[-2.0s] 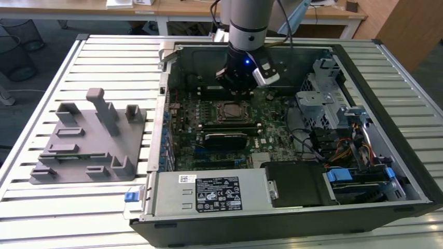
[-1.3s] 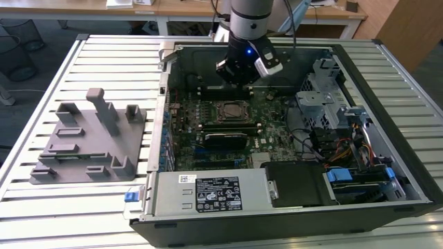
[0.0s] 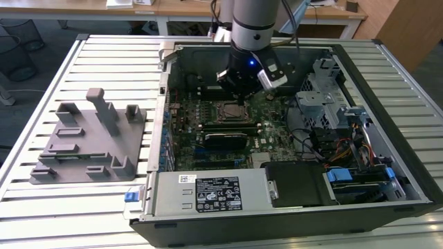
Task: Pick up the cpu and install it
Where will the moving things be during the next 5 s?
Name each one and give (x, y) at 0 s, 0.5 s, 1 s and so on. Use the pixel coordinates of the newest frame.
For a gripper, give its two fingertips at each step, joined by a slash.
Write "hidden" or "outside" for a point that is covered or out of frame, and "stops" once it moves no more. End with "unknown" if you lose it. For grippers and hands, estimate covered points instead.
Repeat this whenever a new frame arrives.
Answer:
gripper: (238, 107)/(238, 107) (238, 109)/(238, 109) (237, 112)/(237, 112) (237, 116)/(237, 116) (233, 117)/(233, 117) (227, 117)/(227, 117) (226, 119)/(226, 119) (225, 121)/(225, 121) (225, 122)/(224, 122) stops

